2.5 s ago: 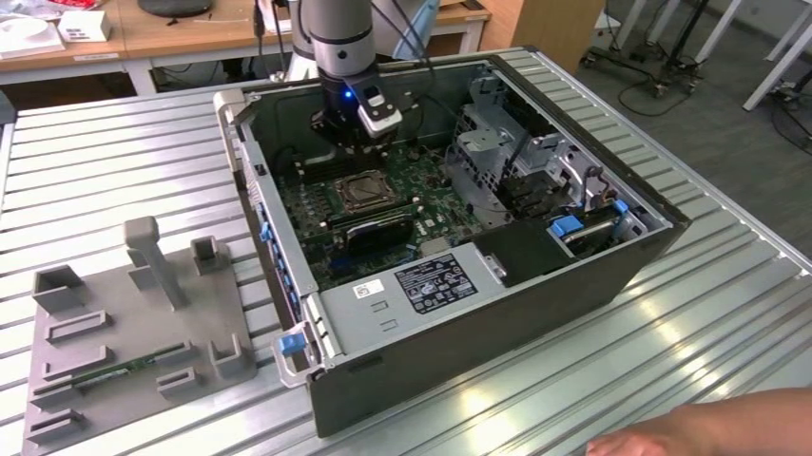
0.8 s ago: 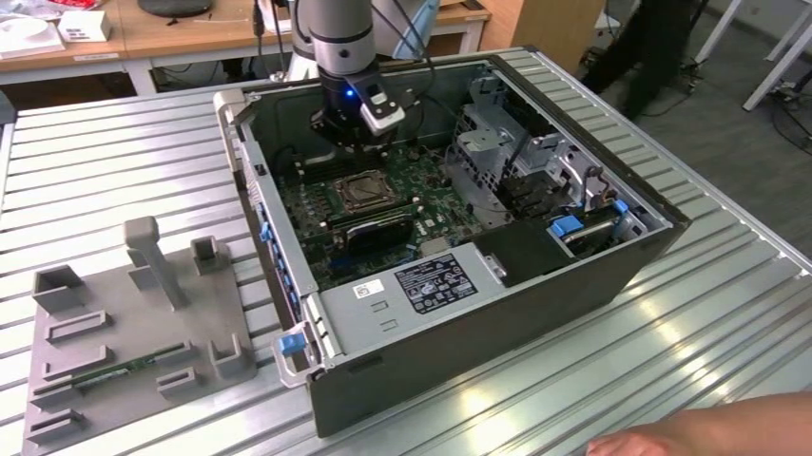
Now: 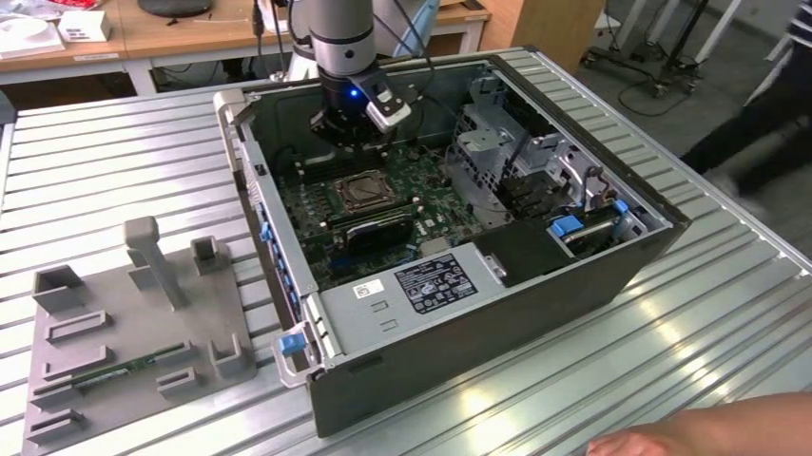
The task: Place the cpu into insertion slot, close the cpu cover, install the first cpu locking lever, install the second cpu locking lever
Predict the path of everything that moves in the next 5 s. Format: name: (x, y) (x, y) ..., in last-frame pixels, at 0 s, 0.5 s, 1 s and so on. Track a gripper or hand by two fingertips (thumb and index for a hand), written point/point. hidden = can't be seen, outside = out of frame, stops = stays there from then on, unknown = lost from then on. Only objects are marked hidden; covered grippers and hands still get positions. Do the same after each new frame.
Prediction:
human hand: (606, 454)/(587, 447) (616, 454)/(599, 448) (627, 454)/(610, 451) (629, 454)/(613, 452) (629, 454)/(614, 452) (629, 454)/(614, 452) (629, 454)/(615, 451) (629, 454)/(615, 451) (624, 454)/(608, 451) (616, 454)/(599, 450) (609, 454)/(590, 450)
gripper: (360, 160)/(360, 160) (360, 160)/(360, 160) (360, 161)/(360, 161) (361, 164)/(361, 164) (363, 169)/(363, 169) (362, 172)/(362, 172) (360, 173)/(360, 173) stops

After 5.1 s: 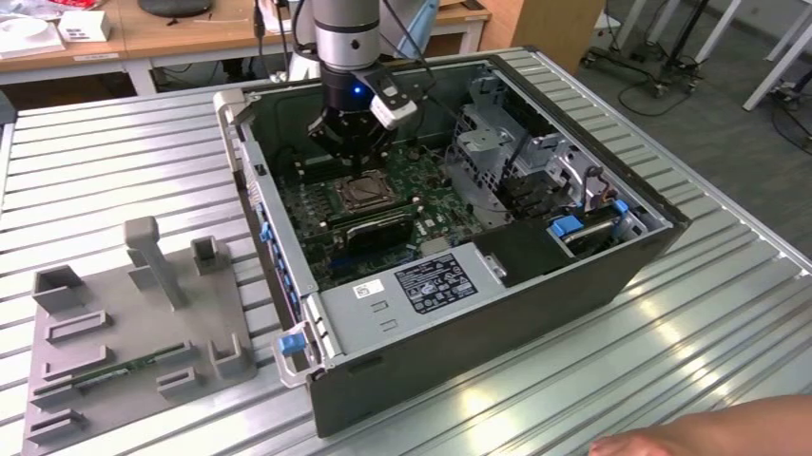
human hand: (608, 454)/(589, 450) (607, 454)/(588, 450) (606, 454)/(587, 450) (606, 454)/(587, 450) (606, 454)/(587, 450) (606, 454)/(587, 450) (606, 454)/(587, 450) (606, 454)/(587, 450) (606, 454)/(587, 450) (609, 454)/(590, 450) (623, 454)/(605, 454)

